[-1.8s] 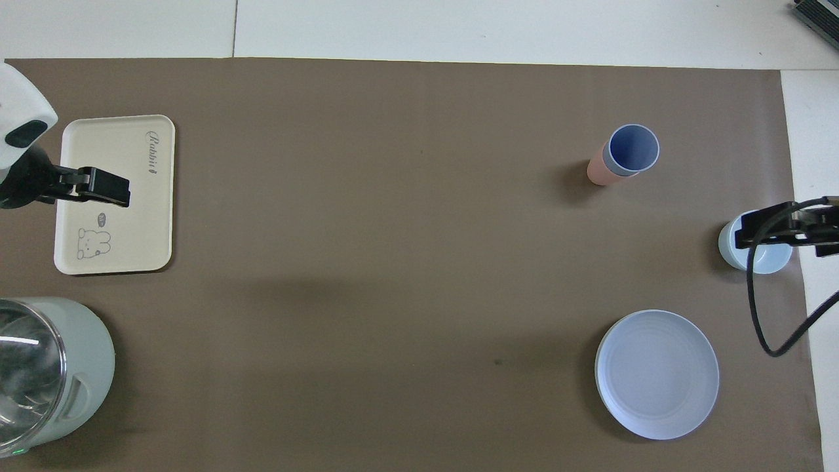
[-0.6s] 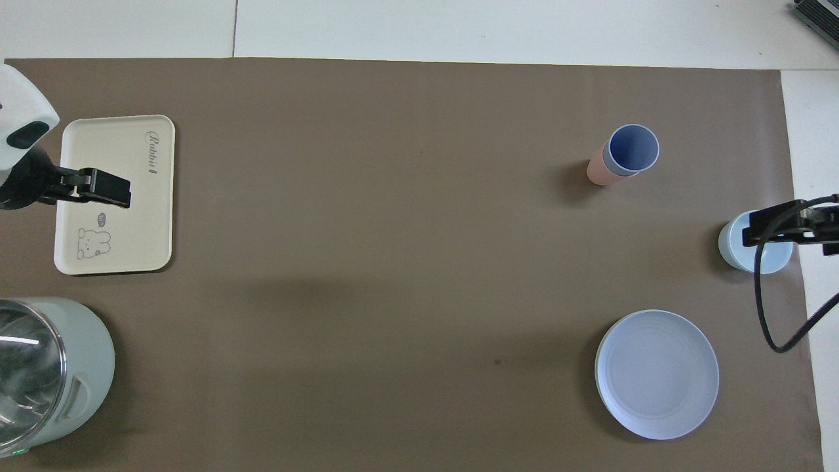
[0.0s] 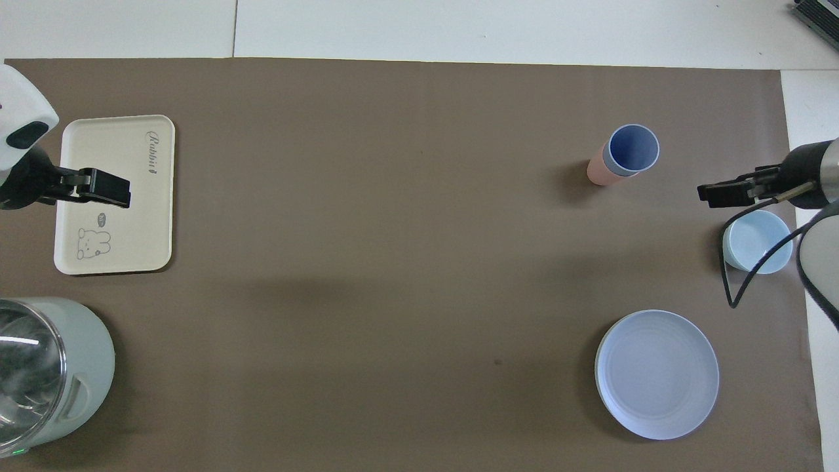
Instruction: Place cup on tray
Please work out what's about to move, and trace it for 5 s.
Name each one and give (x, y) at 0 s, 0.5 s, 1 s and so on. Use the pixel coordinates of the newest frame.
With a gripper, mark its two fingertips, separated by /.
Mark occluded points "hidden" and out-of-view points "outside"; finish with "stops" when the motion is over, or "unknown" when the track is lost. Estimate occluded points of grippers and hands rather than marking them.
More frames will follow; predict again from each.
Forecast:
blue cup: (623, 156) (623, 156) (623, 156) (623, 156) (623, 156) (620, 149) (614, 132) (567, 117) (508, 118) (463, 129) (464, 128)
pink cup: (613, 161) (613, 161) (613, 161) (613, 161) (613, 161) (612, 155) (606, 142) (563, 129) (510, 128) (471, 136) (471, 135)
robot's left gripper: (123, 199)/(53, 196) (123, 198)/(53, 196) (123, 198)/(53, 196) (123, 199)/(53, 196) (123, 199)/(53, 196) (125, 200)/(55, 198) (135, 198)/(68, 196) (251, 178)/(199, 187) (377, 137)/(338, 163) (433, 125)/(396, 150) (445, 129)/(419, 146)
robot's right gripper: (757, 167)/(705, 188) (705, 147)/(675, 177) (655, 155)/(635, 192) (645, 145)/(623, 183) (631, 143)/(609, 178) (624, 138)/(602, 168) (617, 119)/(594, 150) (570, 100)/(541, 135) (493, 112)/(462, 152) (478, 114)/(448, 156) (479, 110)/(448, 152)

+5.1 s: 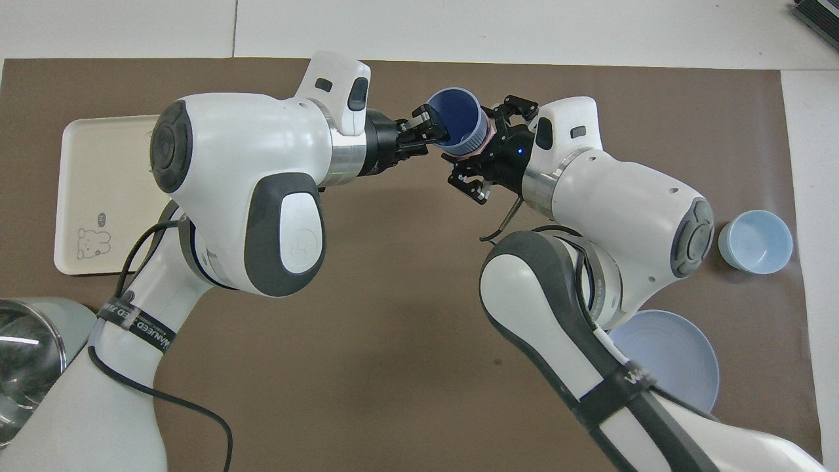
blue cup: (464, 128) (463, 128) (462, 124) (356, 86) (210, 60) (83, 90) (66, 127) (79, 146) (90, 160) stops
pink cup: (471, 135) (471, 135) (473, 135) (485, 129) (558, 108) (630, 109) (626, 123) (617, 136) (613, 146) stops
robot's left gripper: (445, 131)/(425, 144) (437, 132)/(432, 135) (421, 120)/(417, 122) (291, 78)/(287, 80) (132, 58)/(128, 60) (45, 98)/(41, 99) (30, 131)/(27, 133) (44, 154)/(41, 155) (61, 161)/(58, 162) (63, 162)/(60, 163) (74, 153)/(43, 165)
robot's right gripper: (479, 110)/(448, 153) (480, 111)/(449, 153) (482, 110)/(451, 152) (517, 98)/(482, 136) (598, 86)/(560, 108) (638, 91)/(607, 112) (635, 103)/(608, 127) (624, 118)/(598, 144) (626, 124)/(595, 154) (633, 108)/(601, 140) (663, 89)/(621, 114)

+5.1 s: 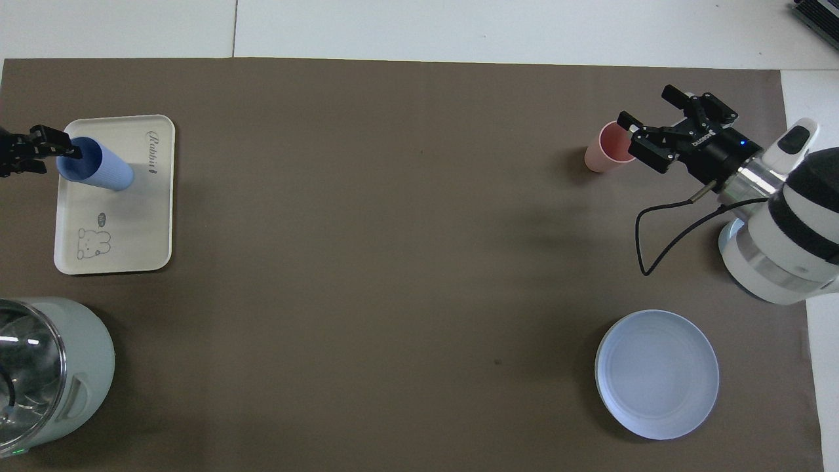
robot's left gripper: (75, 151)/(40, 165) (95, 141)/(49, 148) (112, 156)/(57, 153) (83, 162)/(19, 155) (76, 199)/(16, 195) (70, 211)/(10, 207) (68, 215)/(6, 211) (67, 217)/(4, 212) (84, 213)/(20, 208) (88, 214)/(24, 208) (91, 214)/(27, 208)
robot's right gripper: (660, 92)/(617, 116) (640, 109)/(591, 128) (680, 100)/(633, 131) (713, 105)/(669, 145) (736, 135)/(685, 167) (781, 186)/(718, 195) outside/(775, 229) outside/(782, 223) outside/(775, 221) stops

